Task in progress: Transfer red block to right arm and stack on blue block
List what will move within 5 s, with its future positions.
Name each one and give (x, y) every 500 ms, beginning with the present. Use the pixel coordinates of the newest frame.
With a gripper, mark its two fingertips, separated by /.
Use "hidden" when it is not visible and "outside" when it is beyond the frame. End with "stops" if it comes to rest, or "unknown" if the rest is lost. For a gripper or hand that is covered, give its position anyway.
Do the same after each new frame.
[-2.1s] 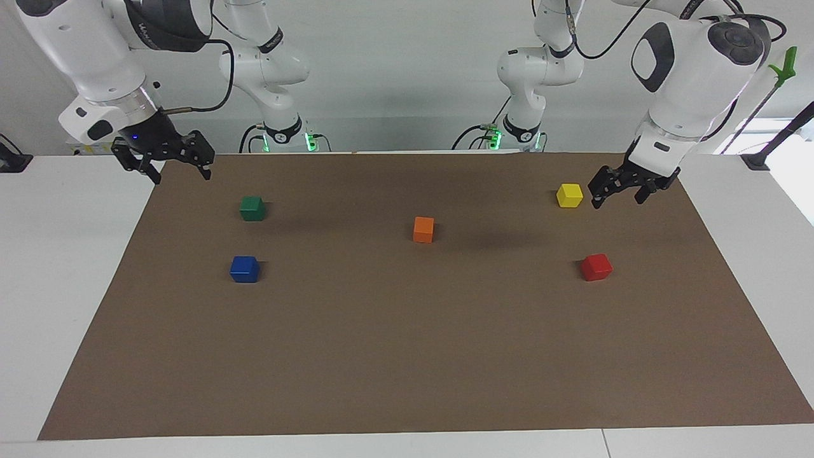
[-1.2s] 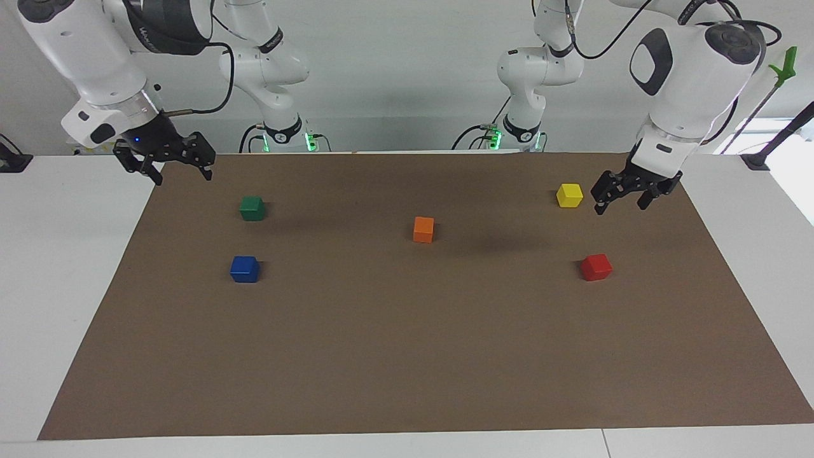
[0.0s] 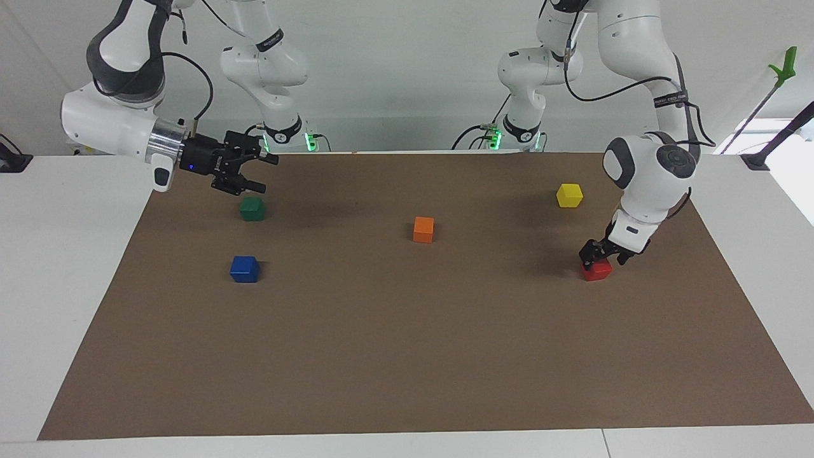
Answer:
red block: (595, 267) (596, 266) (581, 245) (527, 176) (450, 117) (400, 111) (397, 117) (396, 120) stops
robot's left gripper: (588, 268)/(620, 262) (582, 273)/(607, 268) (582, 258)/(599, 252) (521, 185)/(535, 175) (441, 131)/(444, 115) (400, 128)/(395, 108) (396, 136)/(390, 118) (398, 136)/(392, 118) (400, 136)/(394, 119) (411, 135)/(402, 106) (483, 141)/(483, 118)
robot's right gripper: (266, 188)/(278, 162) (298, 171)/(293, 139) (344, 144)/(322, 112) (375, 125)/(342, 101) (394, 129)/(358, 114) (405, 141)/(372, 129) (413, 133)/(380, 122) (416, 127)/(389, 119) stops

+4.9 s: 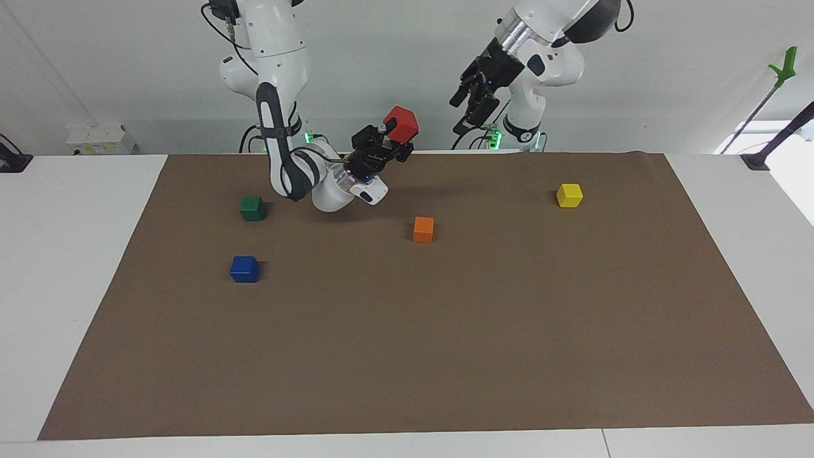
red block: (401, 125) (380, 122) (352, 114) (329, 118) (297, 134) (258, 162) (240, 187) (240, 226) (238, 247) (238, 257) (240, 260)
robot's left gripper: (459, 133)/(454, 107) (544, 158)/(560, 141) (588, 179)/(624, 169) (607, 196)/(643, 186) (592, 188)/(630, 178) (589, 190)/(627, 182) (586, 190)/(623, 183) (585, 189)/(624, 183) (587, 191)/(626, 187) stops
robot's right gripper: (415, 127)/(396, 121) (396, 126)/(379, 117) (369, 118)/(357, 105) (337, 129)/(334, 113) (300, 148)/(310, 133) (253, 173)/(272, 165) (229, 195)/(252, 193) (232, 233)/(254, 232) (228, 256)/(250, 255) (229, 264)/(250, 264) (231, 266)/(252, 266)

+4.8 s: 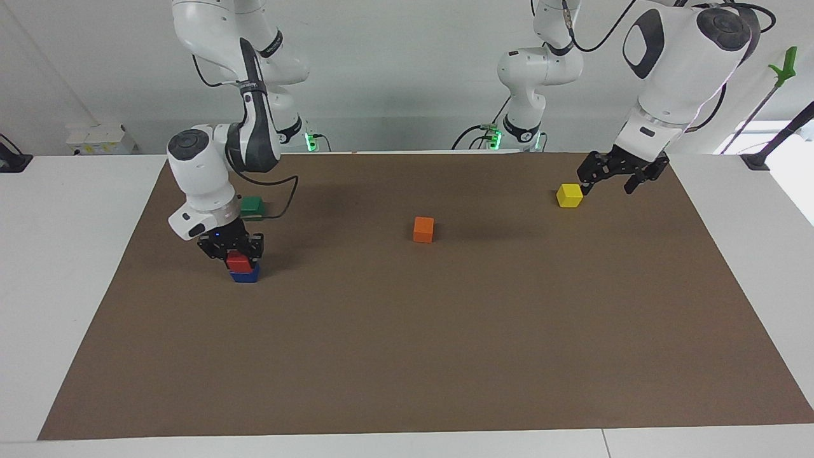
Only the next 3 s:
robot's right gripper: (230, 266)/(252, 266) (225, 265)/(255, 265) (218, 257)/(255, 257) (192, 219)/(234, 219) (180, 172)/(225, 169) (166, 171)/(213, 168) (160, 175)/(208, 172)

